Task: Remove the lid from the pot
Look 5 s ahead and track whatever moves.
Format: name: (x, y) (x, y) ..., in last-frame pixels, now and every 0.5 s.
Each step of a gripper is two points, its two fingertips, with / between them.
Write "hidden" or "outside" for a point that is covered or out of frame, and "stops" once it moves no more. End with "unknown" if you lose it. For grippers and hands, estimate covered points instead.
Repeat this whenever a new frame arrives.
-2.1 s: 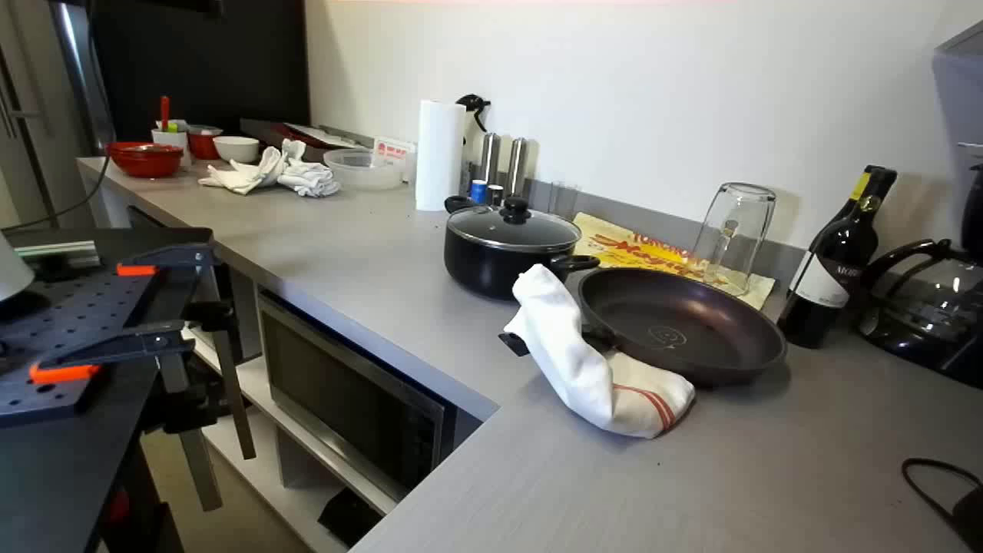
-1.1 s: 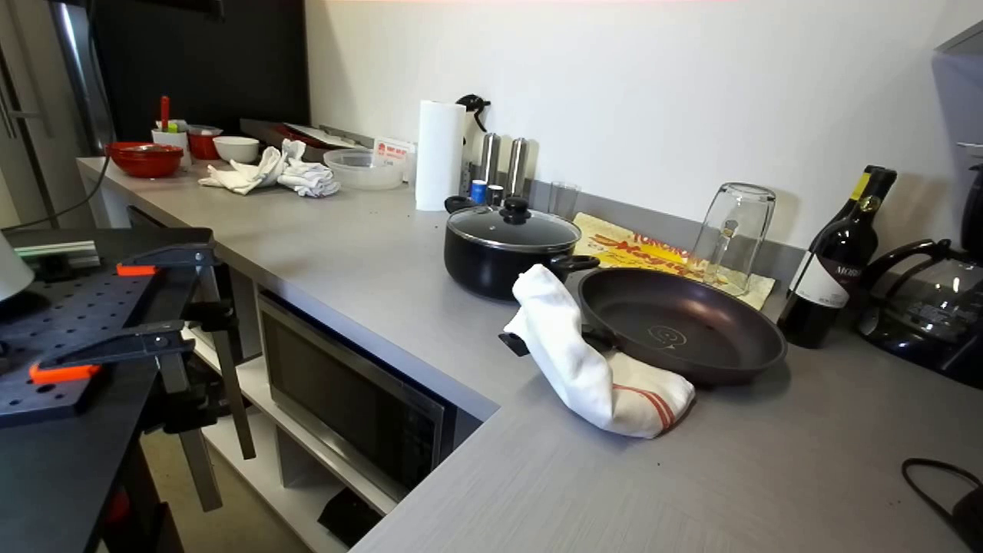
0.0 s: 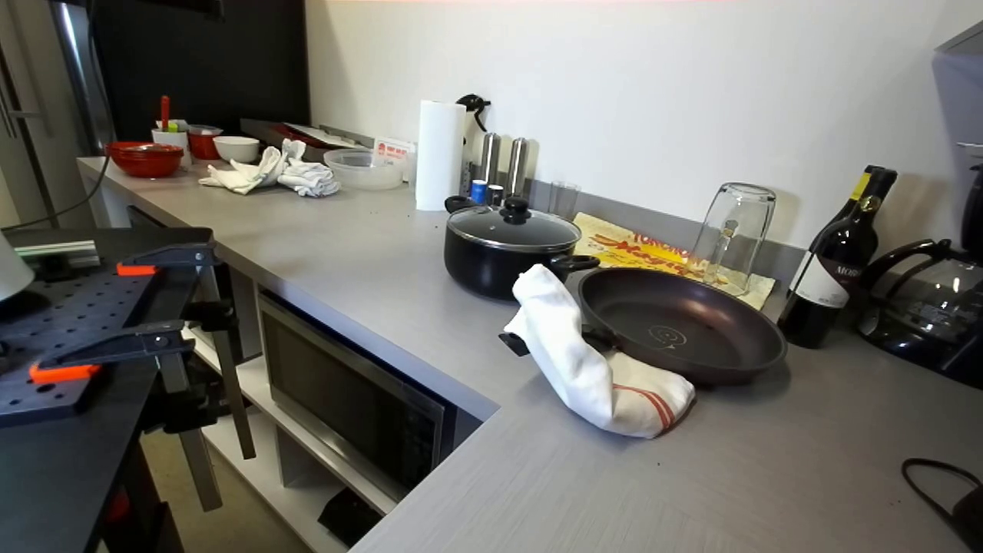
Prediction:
gripper: outside outside/(424, 2) (466, 41)/(448, 44) (467, 71)/(446, 69) (465, 85)/(445, 82) (469, 107)/(448, 103) (484, 134)/(464, 127) (496, 158)/(476, 150) (505, 175)/(486, 166) (516, 186)/(496, 177) (522, 201)/(503, 191)

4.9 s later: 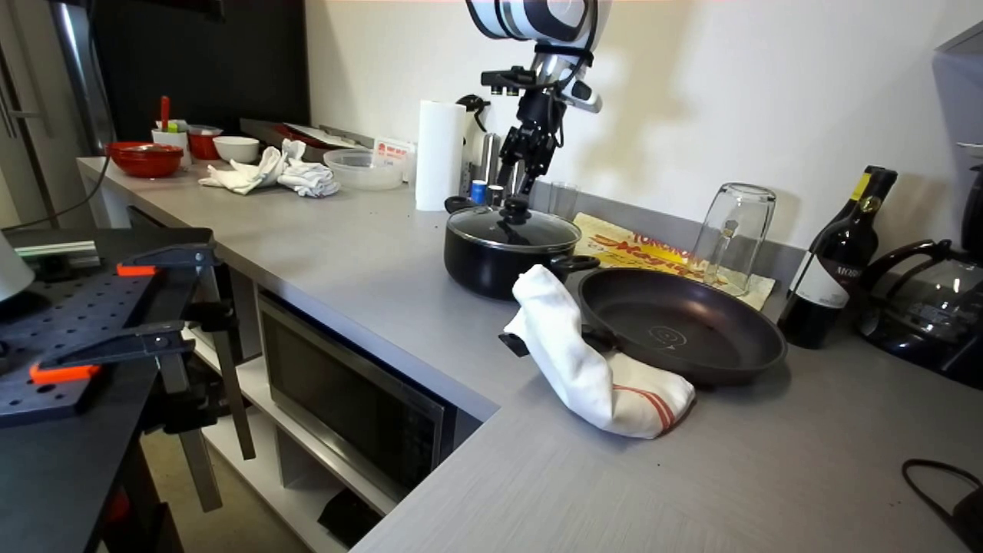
glass lid with black knob: (513, 226) (513, 226) (514, 226) (515, 225) (516, 201) (495, 169) (443, 164) (384, 166) (344, 177) (332, 202) (333, 220)
gripper: (520, 198)/(501, 188) (525, 207)/(506, 196) (521, 213)/(509, 205) (519, 212)/(509, 205) (520, 185)/(510, 180) (504, 151)/(492, 146) (448, 135)/(436, 131) (382, 139)/(369, 135) (351, 161)/(338, 155) (342, 187)/(329, 181) (342, 206)/(329, 198)

